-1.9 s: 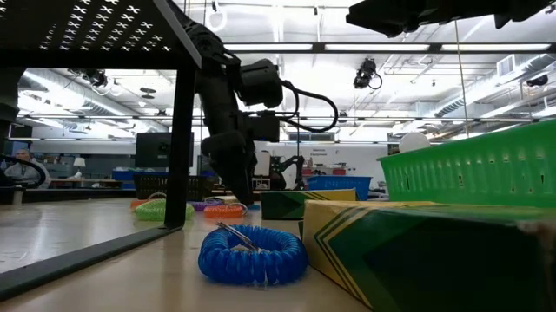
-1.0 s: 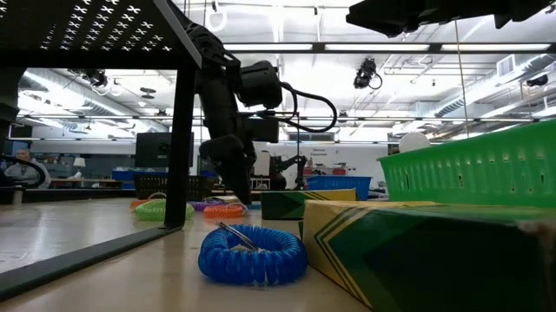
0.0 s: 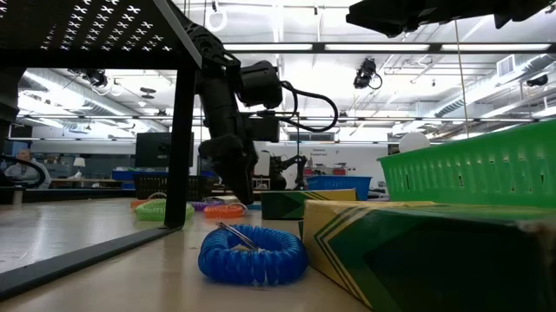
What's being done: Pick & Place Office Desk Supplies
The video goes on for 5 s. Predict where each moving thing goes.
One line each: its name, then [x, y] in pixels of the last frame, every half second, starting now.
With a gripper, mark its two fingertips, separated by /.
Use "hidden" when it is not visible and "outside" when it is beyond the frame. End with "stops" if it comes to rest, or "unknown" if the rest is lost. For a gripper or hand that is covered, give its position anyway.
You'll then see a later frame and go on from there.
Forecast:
light blue rubber band: [252, 207] [252, 207] [253, 208] [253, 208] [253, 207] [253, 207] [253, 207] [253, 207] [251, 200] [242, 180] [228, 154]
left gripper: [250, 205]/[247, 203] [252, 205]/[248, 203] [254, 208]/[248, 205] [257, 202]/[254, 201] [262, 186]/[259, 185] [258, 193]/[253, 191] [256, 206]/[253, 205] [257, 205]/[255, 205] [261, 192]/[258, 191] [255, 174]/[252, 173] [232, 151]/[230, 150]

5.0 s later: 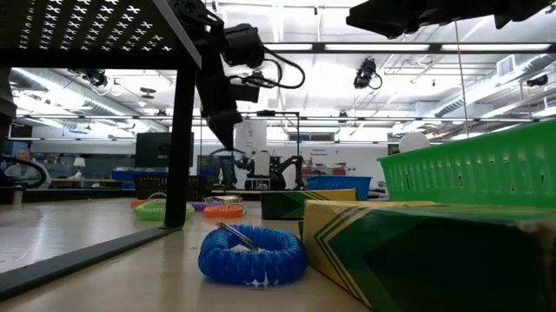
light blue rubber band: [228, 154] [205, 163] [193, 172] [190, 176] hidden hidden hidden hidden hidden hidden hidden
left gripper: [232, 151]/[230, 150] [204, 159]/[202, 158] [191, 167]/[189, 166] [189, 166]/[187, 164] [215, 142]/[212, 139] [232, 125]/[230, 122] [233, 153]/[240, 145] [205, 192]/[217, 187] [198, 202]/[207, 199] [197, 204]/[201, 203] [226, 186]/[228, 185]
right gripper: [347, 23]/[349, 10] [347, 29]/[351, 18] [347, 31]/[351, 20] [347, 32]/[351, 21] [341, 49]/[345, 40] [335, 61]/[337, 54] [336, 67]/[338, 62] stops

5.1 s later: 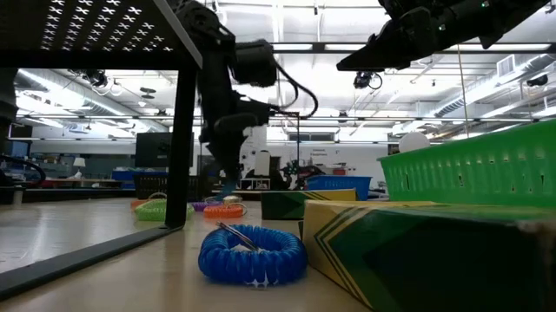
blue rubber band: [223, 191] [236, 141] [195, 154] hidden hidden hidden hidden hidden hidden hidden hidden
left gripper: [234, 182]/[235, 180] [236, 128]/[239, 126] [197, 141]/[200, 140] [169, 165]/[171, 164] [172, 166]/[175, 165] [173, 167]/[179, 165] [181, 162]/[190, 159] [211, 136]/[218, 133] [242, 109]/[245, 105] [247, 106]/[250, 102] [253, 109]/[255, 105]
right gripper: [337, 68]/[338, 64] [336, 67]/[338, 62] [335, 63]/[337, 59] [335, 63]/[337, 59] [335, 63]/[337, 59] [335, 64]/[337, 60] [336, 67]/[339, 61] [344, 95]/[347, 90] [369, 152]/[364, 147] [404, 193]/[394, 186] [405, 204]/[396, 200]

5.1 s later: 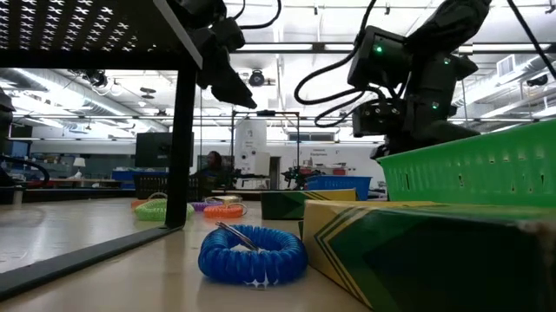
blue rubber band: hidden hidden [361, 171] [310, 114] [296, 88] [291, 69] [289, 73] [276, 83] [240, 118] hidden hidden
left gripper: [254, 109]/[256, 106] [259, 105]/[261, 101] [261, 102]/[263, 99] [269, 90]/[271, 85] [281, 83]/[282, 72] [292, 80]/[292, 63] [287, 84]/[288, 76] [272, 93]/[274, 89] [238, 113]/[239, 110] [204, 137]/[206, 135] [177, 158]/[179, 157]
right gripper: [405, 206]/[397, 203] [401, 206]/[398, 204] [368, 166]/[366, 165] [321, 109]/[319, 106] [306, 83]/[304, 80] [300, 67]/[298, 63] [299, 66]/[297, 63] [296, 65]/[293, 61] stops

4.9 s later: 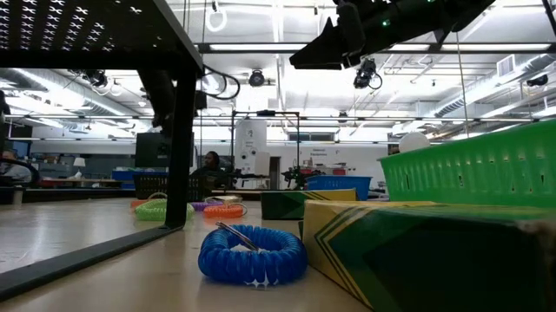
left gripper: [177, 157]/[180, 156] [175, 161]/[178, 160] [174, 163]/[179, 162] [180, 161]/[188, 157] [191, 158]/[201, 150] [225, 90]/[235, 75] [254, 60]/[257, 55] stops
right gripper: [295, 68]/[289, 60] [295, 67]/[289, 59] [295, 66]/[288, 58] [295, 67]/[289, 59] [295, 68]/[290, 60] [317, 111]/[314, 107] [405, 167]/[393, 161] [432, 198]/[407, 187] [438, 206]/[414, 199] [432, 211]/[416, 205] [407, 209]/[402, 206]

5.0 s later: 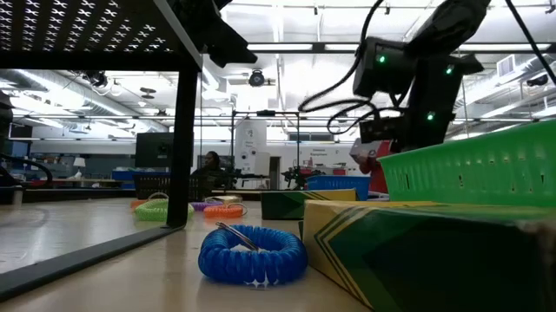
red rubber band: hidden hidden hidden hidden hidden hidden hidden hidden [305, 89] [302, 65] [298, 42]
left gripper: [254, 63]/[257, 58] [253, 64]/[256, 59] [253, 64]/[256, 59] [253, 64]/[256, 59] [252, 67]/[255, 63] [249, 78]/[251, 73] [255, 73]/[257, 68] [261, 69]/[263, 63] [270, 64]/[271, 56] [283, 59]/[281, 46] [297, 55]/[291, 36]
right gripper: [407, 209]/[402, 206] [399, 206]/[396, 205] [373, 168]/[371, 166] [366, 153]/[363, 150] [392, 186]/[386, 182] [388, 197]/[382, 194] [357, 155]/[353, 152] [326, 113]/[323, 110] [305, 77]/[303, 74] [298, 50]/[297, 47] [292, 23]/[291, 19]

